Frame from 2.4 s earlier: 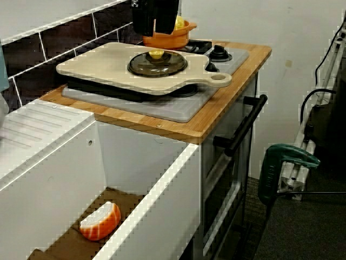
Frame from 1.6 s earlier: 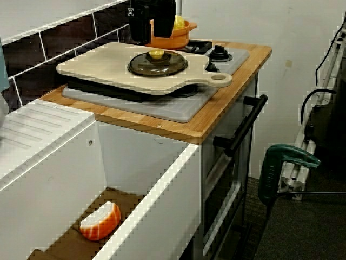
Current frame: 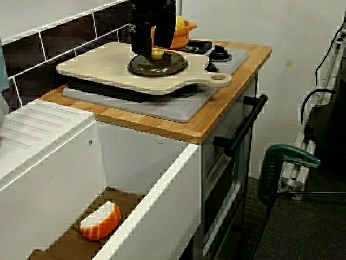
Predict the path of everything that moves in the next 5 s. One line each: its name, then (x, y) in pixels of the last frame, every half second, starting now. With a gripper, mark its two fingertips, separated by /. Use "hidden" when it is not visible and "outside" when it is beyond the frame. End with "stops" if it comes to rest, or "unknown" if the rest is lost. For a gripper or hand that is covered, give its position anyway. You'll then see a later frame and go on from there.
glass lid with yellow knob: (157, 63) (157, 63) (157, 63) (160, 60) (166, 45) (173, 26) (180, 7) (178, 8) (172, 13) (169, 17) (170, 19)
black robot gripper: (144, 56)/(164, 47) (147, 57)/(163, 51) (150, 59)/(162, 54) (152, 56)/(164, 52) (159, 40)/(170, 36) (166, 20)/(177, 18) (172, 1)/(184, 0) (172, 3)/(184, 1) (166, 9)/(178, 7) (162, 13)/(175, 10) (160, 16)/(175, 12)

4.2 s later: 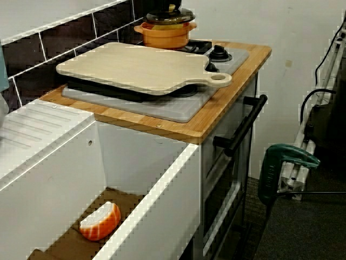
glass lid with yellow knob: (169, 16) (169, 18) (170, 19) (169, 19) (167, 17) (164, 15) (154, 17) (143, 18) (139, 58) (139, 61) (138, 64)
black robot gripper: (163, 12)/(175, 9) (161, 14)/(175, 11) (160, 16)/(175, 13) (159, 16)/(174, 12) (159, 14)/(173, 10) (158, 12)/(171, 9) (148, 12)/(161, 9) (139, 13)/(152, 10) (134, 54)/(146, 51) (131, 48)/(149, 42) (128, 42)/(151, 34)

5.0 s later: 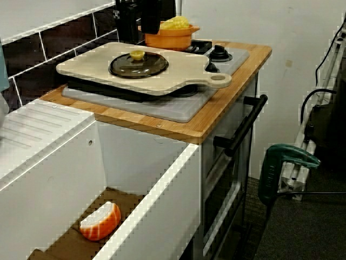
yellow corn cob: (172, 27) (172, 27) (172, 27) (172, 27) (172, 27) (173, 26) (173, 26) (174, 26) (157, 21) (136, 14) (114, 8)
black robot gripper: (128, 42)/(151, 34) (140, 30)/(162, 23) (152, 18)/(174, 13) (161, 11)/(183, 7) (158, 23)/(182, 17) (160, 26)/(182, 20) (163, 28)/(182, 23) (165, 31)/(183, 25) (149, 28)/(165, 23) (128, 24)/(144, 18) (106, 20)/(122, 14)

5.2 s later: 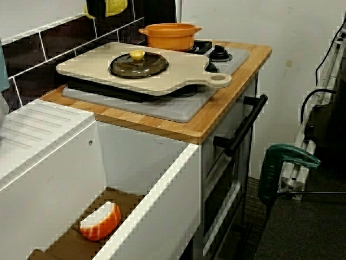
yellow corn cob: (106, 6) (111, 19) (115, 33) (119, 43) stops
black robot gripper: (98, 18)/(113, 12) (100, 24)/(118, 19) (101, 31)/(123, 25) (104, 35)/(128, 29) (108, 30)/(134, 25) (113, 25)/(139, 21) (118, 24)/(147, 22) (124, 23)/(155, 23) (121, 28)/(154, 28) (118, 33)/(152, 34) (120, 37)/(153, 37)

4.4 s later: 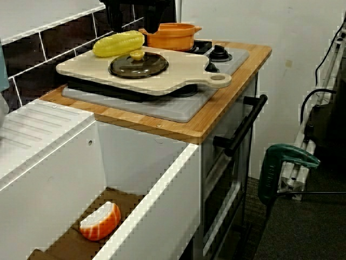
glass lid with yellow knob: (138, 64) (138, 64) (138, 64) (138, 64) (138, 64) (138, 64) (139, 63) (141, 61) (142, 59) (144, 53) (149, 33)
black robot gripper: (118, 32)/(151, 33) (119, 36)/(153, 37) (121, 40)/(154, 40) (122, 45)/(156, 44) (118, 49)/(152, 48) (114, 53)/(147, 51) (117, 52)/(149, 51) (123, 52)/(150, 49) (129, 51)/(151, 48) (135, 46)/(153, 44) (140, 26)/(158, 24)

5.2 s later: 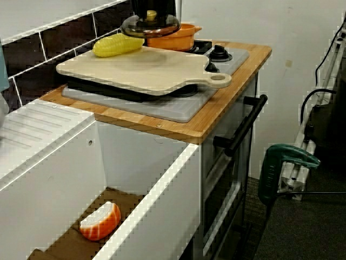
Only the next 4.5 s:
glass lid with yellow knob: (151, 25) (159, 19) (167, 12) (170, 11) (169, 14) (168, 16) (170, 20) (172, 23) stops
black robot gripper: (142, 18)/(161, 16) (151, 12)/(168, 11) (159, 6)/(176, 5) (162, 5)/(179, 4) (162, 8)/(178, 7) (162, 10)/(178, 10) (162, 13)/(180, 12) (156, 15)/(184, 14) (153, 16)/(184, 15) (151, 17)/(182, 16)

